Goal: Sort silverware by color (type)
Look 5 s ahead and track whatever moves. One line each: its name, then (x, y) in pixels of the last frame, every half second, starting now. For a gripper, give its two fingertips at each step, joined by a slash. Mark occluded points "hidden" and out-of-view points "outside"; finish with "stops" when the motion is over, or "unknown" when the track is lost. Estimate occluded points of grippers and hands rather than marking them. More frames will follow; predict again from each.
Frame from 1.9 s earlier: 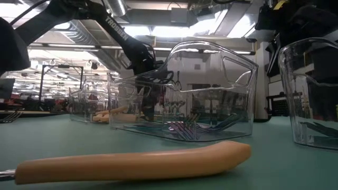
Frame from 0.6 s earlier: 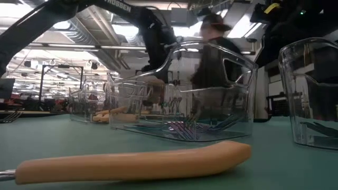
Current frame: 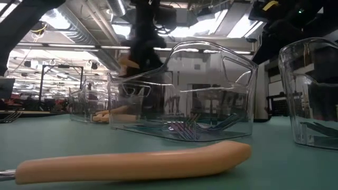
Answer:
orange-handled utensil: (128, 64) (111, 73) (105, 83) (105, 94) (105, 106) (102, 109) (100, 113) stops
robot's left gripper: (139, 69)/(140, 69) (111, 72)/(113, 73) (108, 85)/(110, 86) (104, 100)/(106, 101) (103, 104)/(107, 105) (102, 103)/(108, 105) (106, 90)/(112, 91) (91, 66)/(97, 67) (38, 69)/(43, 71) outside outside

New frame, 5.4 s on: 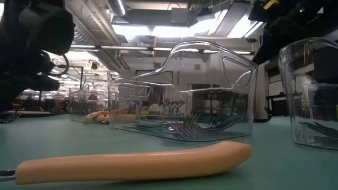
black fork: (5, 119) (5, 119) (6, 119) (7, 119) (7, 119) (7, 119) (12, 111) (39, 92) (82, 68) (121, 45) (157, 24)
robot's left gripper: outside outside outside outside outside outside (5, 115)/(6, 116) (36, 88)/(37, 88) (91, 57)/(92, 57) (128, 46)/(129, 46) (171, 16)/(171, 16)
robot's right gripper: (249, 67)/(249, 67) (249, 67)/(249, 67) (249, 67)/(249, 67) (249, 67)/(249, 67) (249, 67)/(249, 67) (249, 67)/(249, 67) (249, 67)/(249, 67) (249, 67)/(249, 67) (237, 57)/(238, 58) (217, 30)/(218, 31) (209, 7)/(209, 9)

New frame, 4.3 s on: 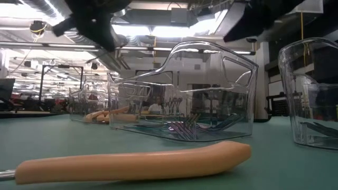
black fork: (107, 53) (143, 32) (169, 15) (176, 8) (176, 8) (176, 8) (176, 8) (176, 8) (177, 8) (177, 8) (207, 8)
robot's left gripper: (112, 51)/(113, 51) (156, 31)/(157, 30) outside outside outside outside outside outside outside outside outside
robot's right gripper: (225, 42)/(225, 43) (212, 16)/(212, 18) outside outside outside outside outside outside outside outside outside

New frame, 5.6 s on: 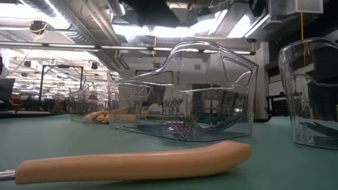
black fork: (252, 8) (275, 42) (298, 76) (321, 110) (320, 122) (320, 126) stops
robot's left gripper: (177, 25)/(179, 22) (172, 34)/(174, 31) (172, 34)/(174, 32) (172, 34)/(174, 32) (172, 34)/(174, 32) (172, 34)/(174, 32) (168, 26)/(170, 24) (142, 14)/(143, 12) (119, 14)/(119, 11) (117, 16)/(117, 14) (117, 16)/(117, 14)
robot's right gripper: outside outside outside outside outside outside outside (240, 31)/(238, 34) (200, 68)/(199, 69) (197, 104)/(195, 105) (193, 115)/(191, 115)

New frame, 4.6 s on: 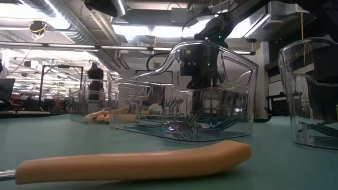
iridescent fork: (194, 119) (194, 119) (194, 119) (194, 119) (194, 117) (194, 107) (196, 89) (198, 71) (219, 71) (184, 34) (160, 13)
robot's left gripper: (117, 16)/(117, 14) (117, 16)/(117, 14) (117, 16)/(117, 14) (117, 16)/(117, 14) (117, 16)/(117, 14) (117, 17)/(117, 14) (117, 17)/(117, 14) (113, 20)/(113, 18) (119, 17)/(119, 14) (134, 13)/(136, 8) (145, 14)/(147, 8)
robot's right gripper: (196, 108)/(195, 109) (192, 115)/(190, 115) (197, 124)/(195, 124) (198, 127)/(198, 127) (207, 119)/(207, 119) (206, 110)/(206, 110) (206, 87)/(206, 87) (210, 73)/(210, 73) (231, 73)/(231, 73) (189, 43)/(189, 43) (170, 31)/(170, 31)

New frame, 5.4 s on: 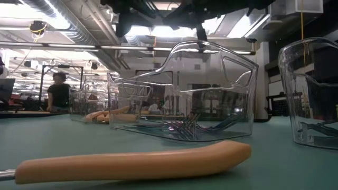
iridescent fork: (156, 12) (155, 11) (153, 11) (151, 11) (149, 11) (150, 11) (151, 21) (159, 41) (168, 69) (172, 88) (173, 97)
robot's left gripper: (152, 26)/(154, 19) (158, 22)/(160, 15) (162, 20)/(164, 12) (166, 25)/(168, 17) (166, 25)/(167, 20) (166, 24)/(166, 24) (161, 31)/(161, 31) (153, 44)/(153, 44) (174, 61)/(175, 61) (173, 87)/(174, 87) (171, 100)/(171, 99)
robot's right gripper: (163, 23)/(163, 23) (162, 21)/(162, 21) (162, 21)/(162, 21) (162, 21)/(162, 21) (162, 21)/(162, 21) (162, 21)/(162, 19) (166, 30)/(165, 23) (182, 52)/(179, 46) (186, 57)/(184, 51) (196, 70)/(192, 65) (195, 70)/(190, 66)

